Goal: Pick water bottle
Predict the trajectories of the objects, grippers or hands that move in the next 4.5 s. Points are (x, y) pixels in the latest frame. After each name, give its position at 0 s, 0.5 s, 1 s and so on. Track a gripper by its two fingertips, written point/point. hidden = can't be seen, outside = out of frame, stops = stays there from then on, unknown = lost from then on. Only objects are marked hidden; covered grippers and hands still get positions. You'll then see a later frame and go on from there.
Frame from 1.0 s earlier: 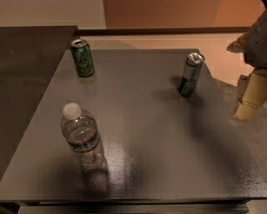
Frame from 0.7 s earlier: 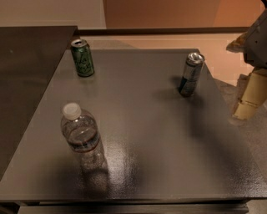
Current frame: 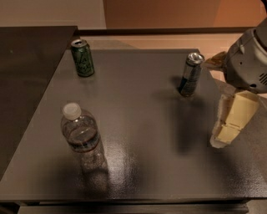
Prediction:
clear plastic water bottle: (84, 139) (84, 139) (84, 139) (84, 139) (84, 139) (83, 139) (81, 140) (76, 135) (72, 117) (74, 96)
robot gripper: (214, 144)/(203, 64) (182, 160)/(173, 75) (149, 176)/(142, 85) (120, 187)/(118, 93) (97, 190)/(104, 95) (78, 185)/(90, 100) (67, 161)/(75, 115) (62, 148)/(72, 109) (59, 128)/(71, 91) (60, 107)/(74, 71)

